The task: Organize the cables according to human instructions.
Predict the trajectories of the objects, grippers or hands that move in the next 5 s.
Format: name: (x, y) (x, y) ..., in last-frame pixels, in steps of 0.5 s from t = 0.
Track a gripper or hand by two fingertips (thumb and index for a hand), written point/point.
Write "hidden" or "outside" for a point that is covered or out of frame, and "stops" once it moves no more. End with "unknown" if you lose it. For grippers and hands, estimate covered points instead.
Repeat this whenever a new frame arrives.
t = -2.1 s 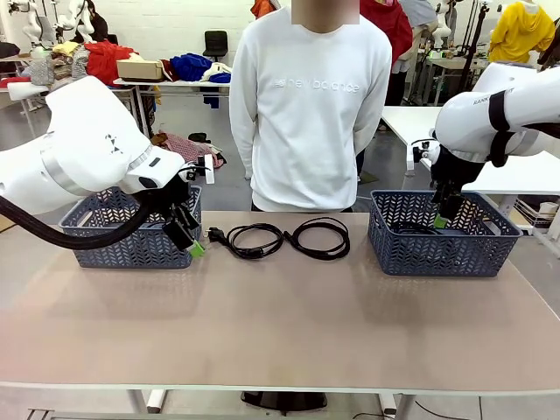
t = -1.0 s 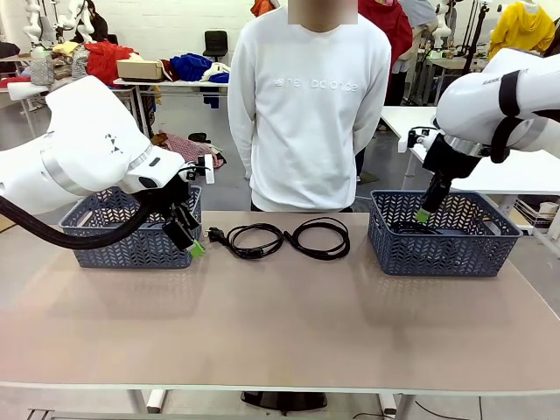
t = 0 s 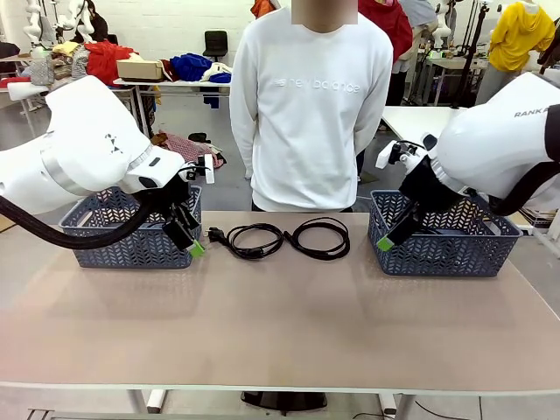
hand on the left: outside outside (248, 197)/(244, 203) (195, 160)/(184, 158) (174, 166)/(161, 173) (170, 174)/(158, 191) (169, 177)/(157, 198) stops
robot's left gripper: (200, 253)/(197, 227) (200, 253)/(197, 227) (200, 253)/(197, 227) (200, 253)/(197, 227) (200, 253)/(197, 227) (200, 253)/(197, 227) (205, 250)/(206, 223) (219, 242)/(228, 218) (219, 241)/(233, 219) (220, 242)/(235, 220) (224, 247)/(240, 226)

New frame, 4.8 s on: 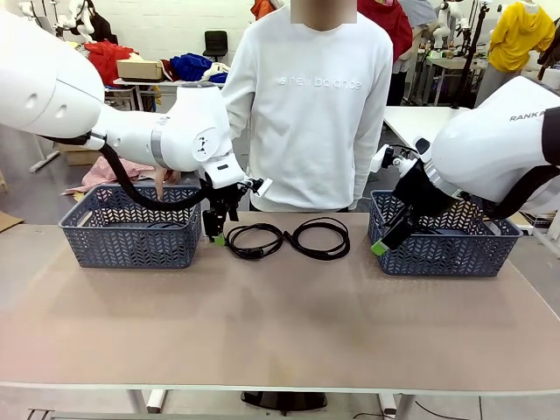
black coiled power cord with plug: (248, 241) (248, 241) (248, 241) (248, 241) (248, 241) (248, 241) (248, 241) (246, 241) (243, 234) (243, 212) (222, 194)
robot's left gripper: (222, 243)/(236, 221) (225, 250)/(243, 230) (228, 250)/(246, 232) (226, 253)/(245, 235) (227, 256)/(247, 239) (225, 256)/(245, 239) (229, 257)/(242, 247) (234, 253)/(237, 250) (234, 251)/(238, 248) (240, 224)/(243, 222) (230, 197)/(233, 194)

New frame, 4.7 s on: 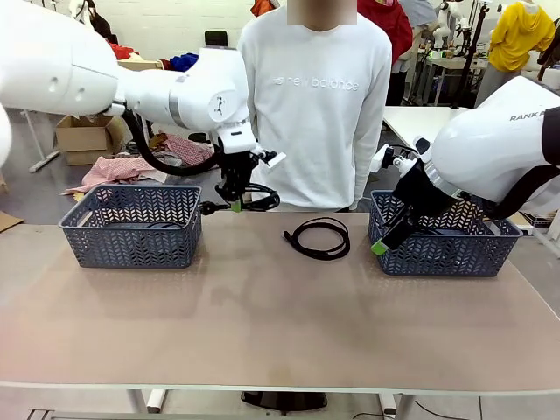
black coiled power cord with plug: (243, 199) (207, 190) (172, 180) (164, 191) (157, 201) (151, 212) (149, 223) (147, 234) stops
robot's left gripper: (239, 213)/(242, 210) (216, 190)/(219, 187) (167, 191)/(170, 188) (150, 205)/(153, 201) (150, 211)/(153, 207) (143, 215)/(152, 202) (140, 211)/(155, 189) (140, 208)/(155, 186) (143, 209)/(156, 187) (146, 209)/(159, 187) (177, 212)/(182, 192)

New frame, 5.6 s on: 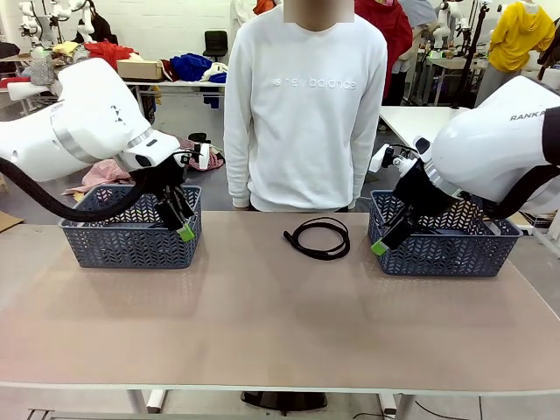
hand on the right: outside outside outside (362, 200)/(369, 207) (395, 166)/(408, 174) (401, 175)/(416, 188) stops
robot's right gripper: (389, 230)/(375, 251) (389, 230)/(375, 251) (389, 230)/(375, 251) (389, 230)/(375, 251) (389, 230)/(375, 251) (389, 230)/(375, 251) (389, 230)/(375, 251) (374, 225)/(360, 245) (350, 216)/(334, 235) (339, 216)/(322, 234) (337, 216)/(320, 234)

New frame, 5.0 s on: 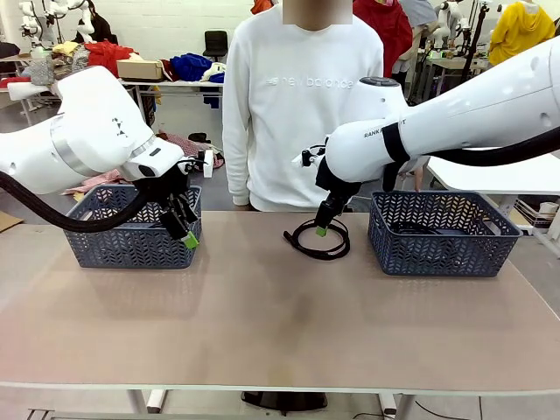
black coiled cable: (318, 240) (318, 240) (318, 240) (318, 240) (318, 240) (318, 240) (318, 240) (318, 239) (316, 236) (314, 221) (324, 197)
hand on the right: (403, 176)/(417, 192) (403, 178)/(416, 193) (401, 180)/(414, 196) (404, 181)/(418, 197) (404, 181)/(418, 198) (404, 181)/(417, 197) (403, 181)/(417, 197) (403, 181)/(417, 197) (402, 177)/(415, 192) (389, 171)/(401, 183) (358, 211)/(363, 219)
robot's right gripper: (337, 216)/(320, 234) (335, 223)/(318, 240) (322, 235)/(306, 253) (317, 239)/(301, 256) (314, 242)/(299, 259) (312, 244)/(296, 260) (313, 247)/(298, 260) (308, 250)/(301, 257) (305, 252)/(303, 254) (303, 239)/(301, 241) (319, 216)/(319, 218)

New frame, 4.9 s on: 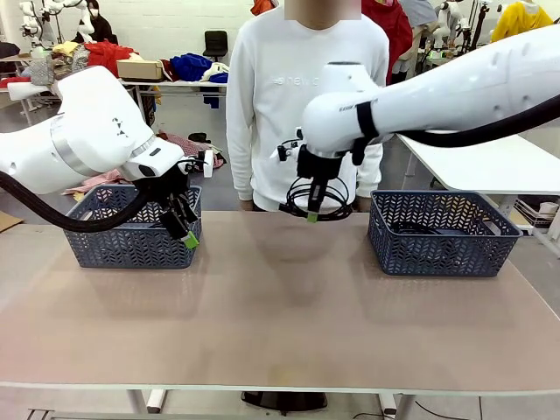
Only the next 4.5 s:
black coiled cable: (317, 199) (354, 185) (390, 178) (422, 185) (433, 190) (435, 198) (429, 239) stops
robot's right gripper: (313, 219)/(311, 222) (352, 200)/(352, 203) (392, 201)/(393, 204) (425, 206)/(426, 209) (437, 212)/(437, 215) (436, 219)/(437, 222) (436, 217)/(438, 227) (436, 207)/(440, 228) stops

